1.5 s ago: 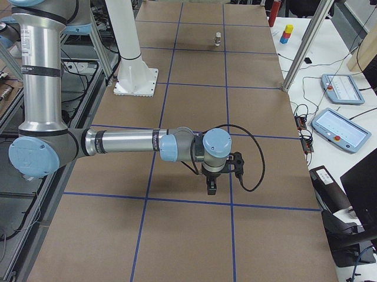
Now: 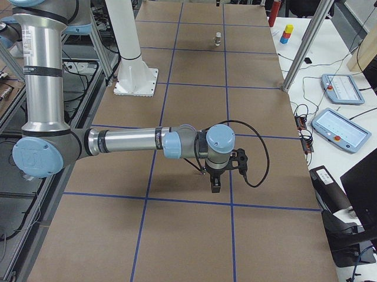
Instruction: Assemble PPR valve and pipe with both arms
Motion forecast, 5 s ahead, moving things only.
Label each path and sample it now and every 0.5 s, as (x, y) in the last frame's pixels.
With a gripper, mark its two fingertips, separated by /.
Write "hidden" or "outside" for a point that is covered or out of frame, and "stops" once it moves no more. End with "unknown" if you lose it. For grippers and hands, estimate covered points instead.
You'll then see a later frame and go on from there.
white PPR valve with brass body: (217, 39) (217, 39) (217, 39) (217, 39) (217, 39) (217, 39) (218, 39) (219, 40) (221, 41) (213, 53) (211, 61)
robot's left gripper: (217, 3)/(216, 9) (215, 20)/(214, 26) (217, 27)/(216, 33) (217, 29)/(217, 36) (218, 31)/(217, 38) (218, 33)/(217, 40) (218, 36)/(217, 40) (217, 36)/(217, 39) (221, 35)/(221, 39) (214, 47)/(215, 50) (209, 61)/(210, 65)

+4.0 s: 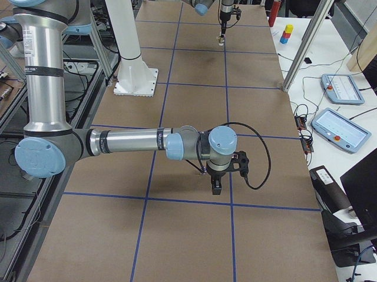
white PPR valve with brass body: (221, 40) (214, 52) (211, 61) (211, 68) (210, 74) (210, 78) stops
robot's left gripper: (221, 35)/(221, 39) (215, 46)/(215, 50) (209, 61)/(210, 65) (210, 67)/(210, 71) (211, 71)/(211, 76) (211, 73)/(211, 78) (210, 75)/(210, 79) (210, 75)/(210, 80) (210, 76)/(210, 80) (210, 73)/(210, 82) (212, 66)/(212, 75)

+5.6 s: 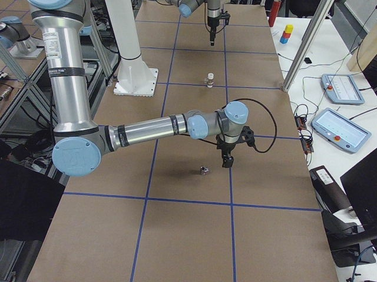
small metal pipe fitting: (204, 170) (204, 170) (204, 170) (204, 170) (204, 170) (204, 170) (206, 167) (218, 141) (228, 112) (222, 95) (217, 79)
robot's left gripper: (213, 40)/(211, 47) (211, 32)/(210, 39) (211, 28)/(209, 35) (211, 28)/(209, 35) (211, 28)/(209, 35) (211, 29)/(209, 36) (211, 29)/(209, 36) (211, 26)/(208, 34) (215, 14)/(210, 21) stops
robot's right gripper: (219, 150)/(224, 166) (209, 156)/(215, 171) (204, 160)/(209, 175) (202, 163)/(207, 176) (204, 167)/(206, 172) (203, 168)/(205, 173) (204, 165)/(206, 170) (218, 143)/(220, 148) (231, 99)/(232, 103) (225, 64)/(224, 67) (218, 60)/(216, 62)

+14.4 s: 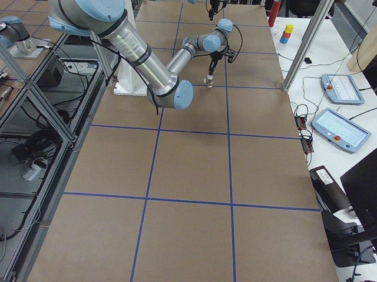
robot's left gripper: (215, 14)/(210, 22) (215, 14)/(210, 22) (215, 14)/(210, 22) (215, 14)/(210, 22) (215, 14)/(210, 22) (215, 14)/(211, 22) (216, 13)/(212, 21) (217, 7)/(213, 13) outside/(213, 5) outside/(211, 5) outside/(210, 3)
robot's right gripper: (211, 72)/(210, 74) (212, 71)/(211, 74) (212, 72)/(211, 74) (212, 72)/(211, 75) (212, 71)/(210, 75) (215, 64)/(212, 72) (225, 58)/(221, 69) (232, 101)/(234, 114) (229, 157)/(234, 176) (220, 193)/(224, 214) (217, 197)/(222, 219)

